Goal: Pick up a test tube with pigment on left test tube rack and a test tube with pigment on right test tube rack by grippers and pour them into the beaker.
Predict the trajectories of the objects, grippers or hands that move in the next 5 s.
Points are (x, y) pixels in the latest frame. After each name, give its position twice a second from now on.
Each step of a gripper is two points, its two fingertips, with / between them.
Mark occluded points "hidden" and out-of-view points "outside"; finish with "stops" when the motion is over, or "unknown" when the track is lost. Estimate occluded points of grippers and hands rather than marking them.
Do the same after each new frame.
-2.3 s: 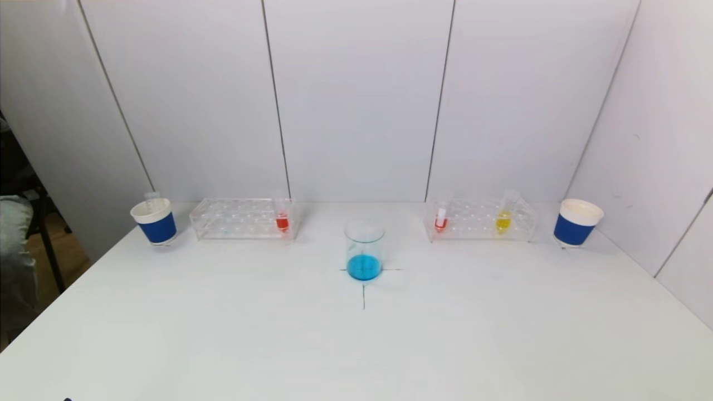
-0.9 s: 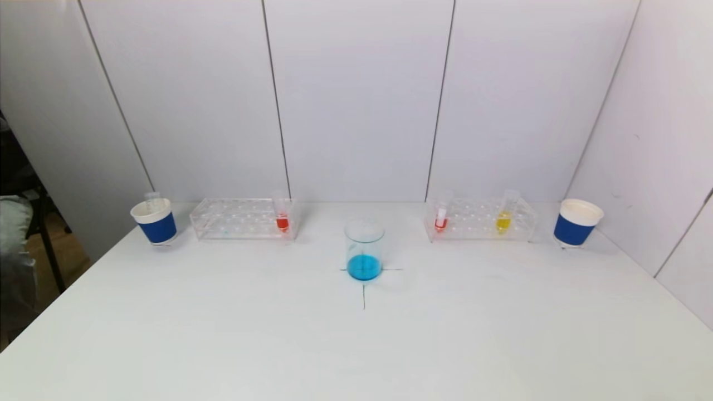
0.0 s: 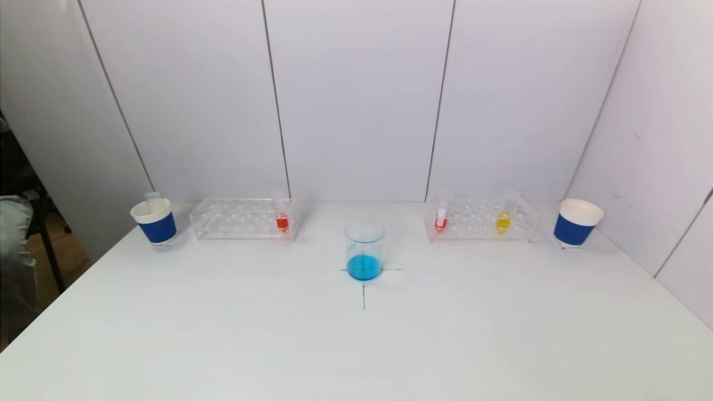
robot's right gripper: outside outside outside (680, 145)/outside (578, 158)/(642, 156) (546, 174)/(603, 174) (529, 191)/(582, 192) (520, 198)/(570, 199) (510, 199)/(558, 201) (505, 198)/(551, 200) (500, 196)/(544, 198)

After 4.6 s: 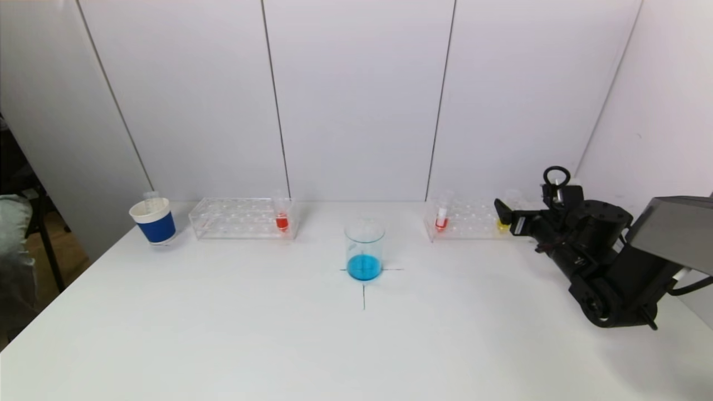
robot's right gripper: (504, 197)/(549, 199) (499, 196)/(543, 198) (497, 193)/(540, 195) (495, 191)/(538, 193) (494, 193)/(536, 195) (493, 193)/(535, 195) (493, 194)/(535, 195) (506, 194)/(521, 195) (508, 195)/(519, 195) (509, 193)/(520, 194) (513, 185)/(524, 185)

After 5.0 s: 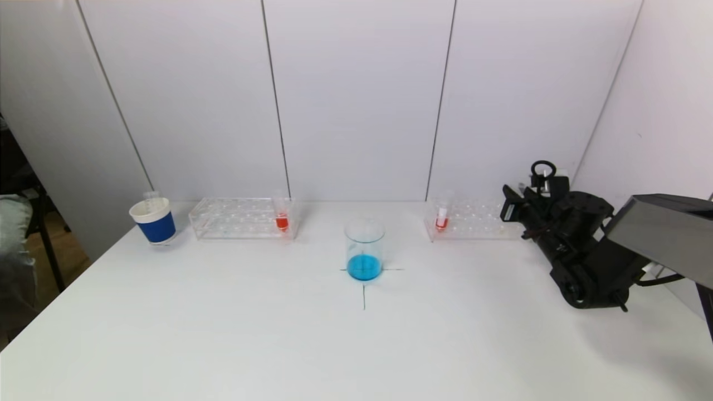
test tube with yellow pigment: (514, 202) (521, 186) (524, 158) (527, 130) (497, 102) (445, 89) (406, 104) (379, 136) (370, 153) (367, 159) (364, 165)
robot's right gripper: (513, 185)/(524, 185) (519, 170)/(530, 170) (528, 144)/(541, 144) (538, 107)/(551, 107) (496, 75)/(508, 74) (440, 60)/(450, 58) (392, 84)/(399, 77) (366, 124)/(371, 113) (357, 146)/(360, 133) (348, 153)/(350, 139) (351, 159)/(353, 145)

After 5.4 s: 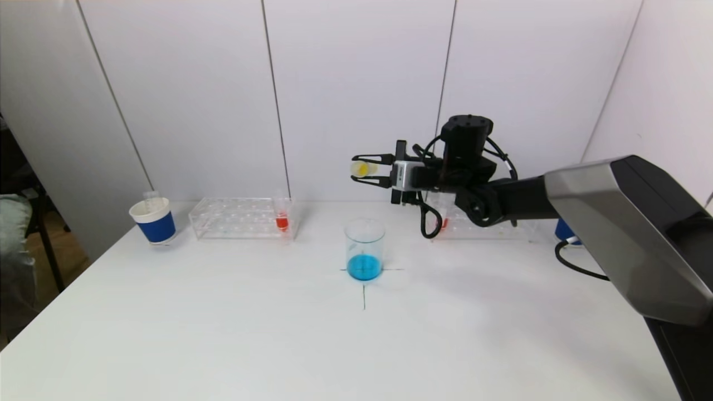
test tube with yellow pigment: (362, 169) (368, 171) (374, 177) (377, 181) (380, 185) (379, 186) (379, 187) (378, 187) (378, 185) (380, 182) (386, 177)
robot's right gripper: (353, 166)/(354, 153) (357, 169)/(359, 156) (364, 176)/(365, 164) (369, 178)/(370, 166) (370, 184)/(370, 173) (370, 188)/(369, 177) (369, 187)/(368, 177) (370, 189)/(368, 179) (369, 187)/(366, 178) (368, 189)/(365, 180) (375, 195)/(373, 185)

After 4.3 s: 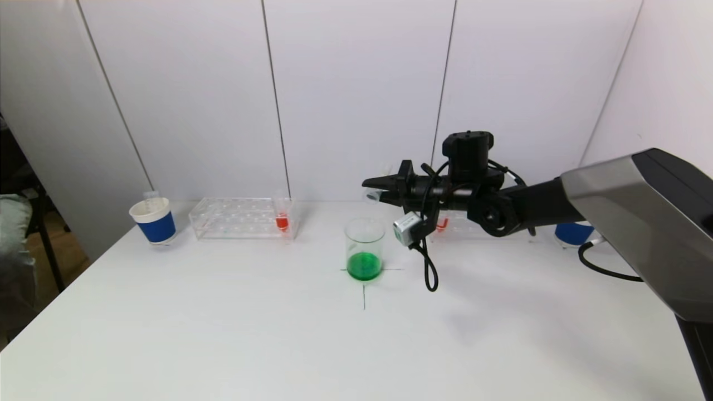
test tube with yellow pigment: (378, 184) (384, 179) (389, 175) (403, 162) (431, 134) (464, 114) (504, 100) (551, 93) (587, 109) (600, 139) (599, 163)
robot's right gripper: (368, 187)/(365, 179) (372, 197)/(369, 187) (380, 187)/(378, 176) (396, 159)/(396, 146) (424, 132)/(426, 121) (454, 104)/(461, 94) (499, 71)/(509, 66) (547, 70)/(559, 68) (588, 89)/(600, 89) (597, 117)/(608, 118) (599, 143)/(610, 145)

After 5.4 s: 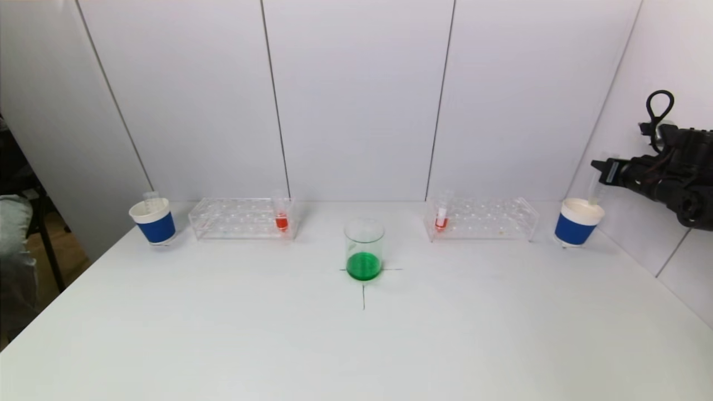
test tube with yellow pigment: (599, 179) (593, 193) (587, 203) (585, 206) (584, 206) (580, 208) (579, 211) stops
robot's right gripper: (597, 159)/(608, 160) (589, 174)/(600, 175) (583, 185)/(594, 186) (583, 186)/(594, 187) (584, 186)/(595, 188) (575, 184)/(604, 187) (572, 180)/(614, 185) (588, 159)/(635, 164) (606, 142)/(663, 143) (648, 173)/(712, 167) outside

